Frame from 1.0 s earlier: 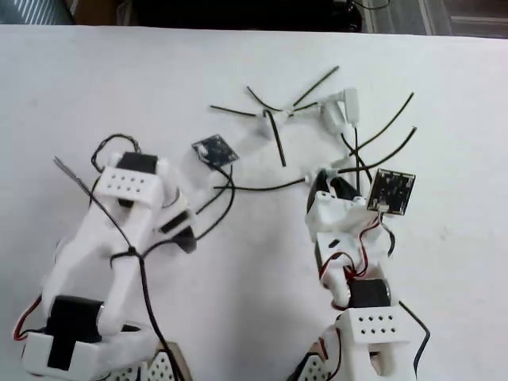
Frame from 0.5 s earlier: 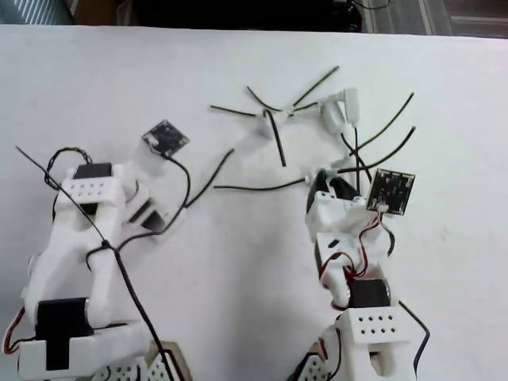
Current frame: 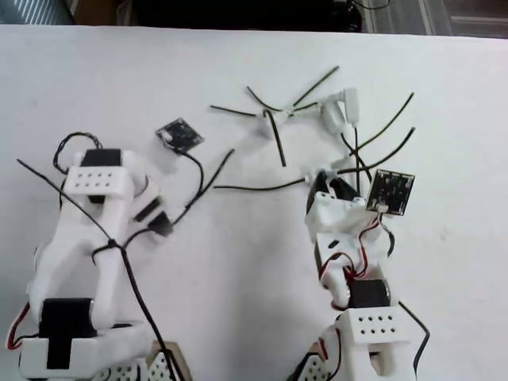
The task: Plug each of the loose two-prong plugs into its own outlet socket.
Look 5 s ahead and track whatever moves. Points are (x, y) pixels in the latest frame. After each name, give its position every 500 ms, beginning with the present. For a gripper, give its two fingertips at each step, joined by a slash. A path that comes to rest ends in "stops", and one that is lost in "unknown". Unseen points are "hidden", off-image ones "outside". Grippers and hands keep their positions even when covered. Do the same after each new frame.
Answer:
white socket with curved black wire: (170, 220) (185, 222) (214, 221) (221, 219) (220, 228) (224, 226) (228, 224) (224, 228) (231, 223) stops
white plug with black wire: (323, 175) (323, 175) (323, 175) (323, 175) (313, 180) (262, 209) (212, 237) (206, 227) (211, 219) (214, 217) (221, 220)
left gripper: (170, 234)/(155, 216) (186, 236)/(172, 220) (216, 239)/(204, 224) (225, 236)/(210, 220) (220, 243)/(198, 223) (178, 240)/(156, 233) (135, 237)/(113, 243) stops
right gripper: (322, 170)/(333, 176) (322, 170)/(333, 177) (321, 171)/(333, 177) (321, 171)/(333, 177) (311, 178)/(322, 183) (260, 213)/(272, 210) (209, 248)/(221, 238) (197, 240)/(211, 229) (201, 230)/(215, 220) (204, 227)/(218, 217) (208, 228)/(222, 219)

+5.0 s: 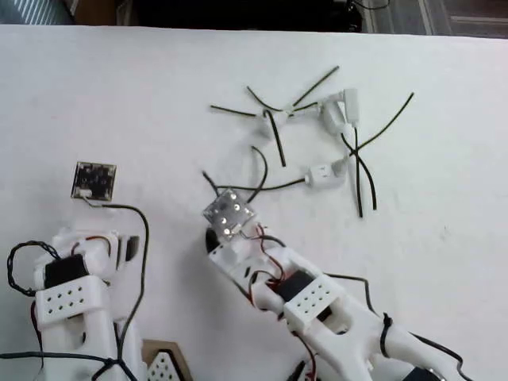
white socket with curved black wire: (233, 221) (228, 227) (227, 228) (226, 230) (231, 227) (258, 210) (274, 200) stops
white plug with black wire: (221, 220) (221, 228) (222, 227) (222, 227) (222, 226) hidden hidden (294, 219) stops
left gripper: (137, 238)/(115, 244) (137, 238)/(115, 244) (138, 239)/(116, 244) (138, 239)/(116, 245) (139, 240)/(117, 245) (139, 240)/(117, 245) (145, 233)/(120, 238) (159, 218)/(127, 221) (168, 216)/(131, 219) (174, 236)/(141, 236) (181, 264)/(156, 260)
right gripper: (208, 228)/(222, 219) (210, 238)/(224, 228) (212, 242)/(226, 231) (215, 246)/(228, 235) (221, 241)/(234, 231) (243, 205)/(257, 199) (265, 188)/(280, 186) (290, 202)/(302, 202) (301, 222)/(310, 222) (302, 244)/(312, 243) (303, 266)/(314, 264)

